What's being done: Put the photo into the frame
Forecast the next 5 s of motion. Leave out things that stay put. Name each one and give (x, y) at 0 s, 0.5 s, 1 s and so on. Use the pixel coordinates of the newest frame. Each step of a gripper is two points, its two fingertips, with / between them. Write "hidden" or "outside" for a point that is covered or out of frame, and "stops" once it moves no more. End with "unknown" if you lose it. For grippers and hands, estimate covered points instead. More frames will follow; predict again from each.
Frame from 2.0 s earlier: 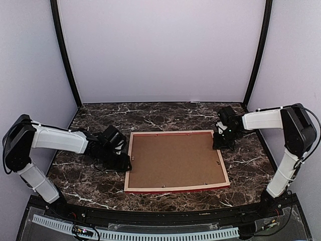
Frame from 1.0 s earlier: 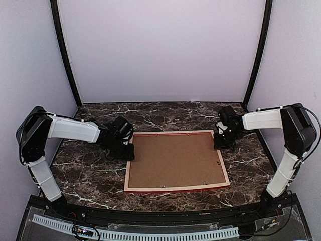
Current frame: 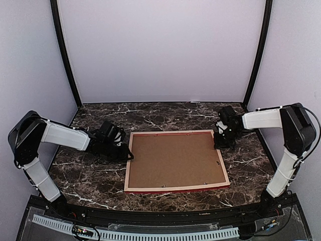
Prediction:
robot's left gripper: (128, 160)/(132, 159) (125, 159)/(133, 158) (124, 160)/(131, 159) (124, 160)/(130, 160) (123, 161)/(130, 160) (121, 161)/(129, 160) (121, 160)/(129, 160) (121, 160)/(131, 160) (123, 159)/(130, 160) stops

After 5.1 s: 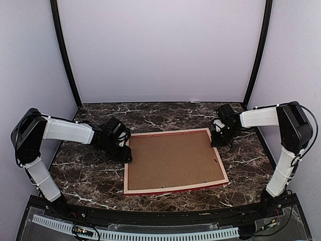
robot's left gripper: (123, 159)/(132, 161) (124, 161)/(132, 163) (125, 163)/(131, 163) (127, 163)/(132, 163) (128, 162)/(132, 161) (128, 161)/(131, 161) (128, 160)/(131, 160) (128, 160)/(131, 160) (127, 159)/(131, 159) (123, 159)/(132, 159) (120, 153)/(134, 154)
robot's right gripper: (211, 145)/(214, 145) (211, 145)/(215, 145) (209, 146)/(217, 145) (210, 147)/(221, 147) (215, 158)/(225, 158) (216, 160)/(225, 160) (217, 161)/(224, 162) (217, 162)/(223, 162) (217, 160)/(221, 160) (215, 160)/(223, 160) (219, 165)/(223, 166)

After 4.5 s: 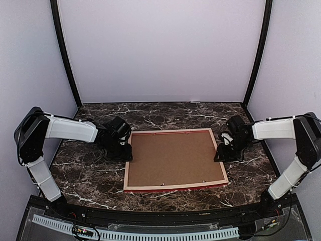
red picture frame with photo: (173, 158) (170, 154) (167, 151) (163, 147) (160, 143) (159, 143) (158, 144) stops
robot's left gripper: (123, 159)/(132, 159) (120, 153)/(134, 154) (140, 147)/(153, 152) (174, 153)/(183, 169) (177, 156)/(182, 173) (174, 154)/(178, 167) (174, 154)/(177, 163) (169, 149)/(170, 158) (160, 96)/(162, 100) (156, 117)/(163, 131) (159, 125)/(168, 142)
robot's right gripper: (215, 160)/(223, 160) (219, 165)/(223, 166) (211, 156)/(214, 157) (206, 147)/(209, 148) (205, 143)/(208, 144) (206, 144)/(209, 144) (206, 143)/(209, 144) (207, 118)/(214, 120) (205, 97)/(214, 98) (200, 124)/(211, 126) (198, 150)/(206, 150)

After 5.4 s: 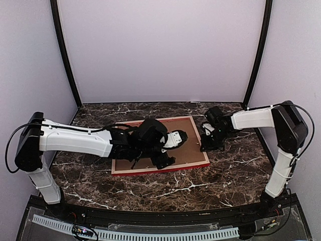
red picture frame with photo: (157, 144) (155, 142) (156, 142) (156, 143) (154, 143) (153, 140) (151, 132) (148, 116) (141, 106) (131, 116) (130, 125)
robot's left gripper: (165, 138)/(174, 159) (173, 155)/(177, 175) (170, 151)/(174, 166) (170, 151)/(173, 165) (171, 155)/(172, 161) (169, 148)/(170, 154) (175, 128)/(176, 134) (175, 106)/(176, 113) (140, 89)/(143, 94) (131, 98)/(133, 103) (137, 107)/(139, 112)
robot's right gripper: (201, 150)/(204, 150) (201, 141)/(204, 141) (204, 142)/(206, 142) (204, 142)/(207, 142) (203, 141)/(206, 141) (200, 127)/(209, 129) (204, 93)/(214, 95) (212, 83)/(222, 87) (212, 87)/(222, 88) (191, 94)/(200, 85) (180, 89)/(188, 73)

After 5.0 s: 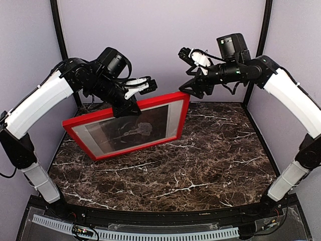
red picture frame with photo: (130, 126) (133, 128) (134, 128) (136, 127) (142, 116) (148, 115) (156, 111) (158, 119) (162, 129) (163, 133) (165, 138)
robot's left gripper: (138, 108)/(140, 113) (143, 110)/(144, 115) (143, 111)/(144, 116) (143, 112)/(144, 116) (136, 86)/(147, 107) (104, 53)/(125, 69) (113, 74)/(133, 88) (119, 92)/(139, 104) (123, 101)/(143, 112) (125, 104)/(144, 115) (126, 105)/(145, 116)
robot's right gripper: (179, 90)/(187, 74) (177, 108)/(181, 91) (175, 111)/(178, 100) (178, 113)/(179, 104) (181, 113)/(182, 108) (180, 106)/(181, 103) (182, 99)/(185, 99) (186, 116)/(189, 118) (192, 131)/(194, 134) (194, 140)/(196, 143) (198, 151)/(202, 157)

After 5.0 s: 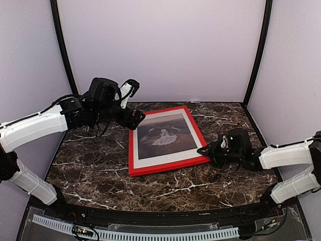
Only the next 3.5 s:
red picture frame with photo: (165, 138) (165, 141) (165, 144) (165, 144) (165, 144) (158, 146) stops
robot's left gripper: (126, 105)/(145, 116) (127, 106)/(145, 118) (128, 109)/(146, 120) (128, 120)/(146, 129) (123, 127)/(141, 134) (104, 133)/(123, 136) (86, 125)/(106, 125) (73, 117)/(93, 116)
robot's right gripper: (198, 151)/(201, 157) (199, 160)/(204, 167) (204, 164)/(212, 173) (199, 147)/(214, 153) (191, 153)/(205, 157) (185, 161)/(201, 164) (200, 120)/(219, 122) (209, 113)/(228, 112)

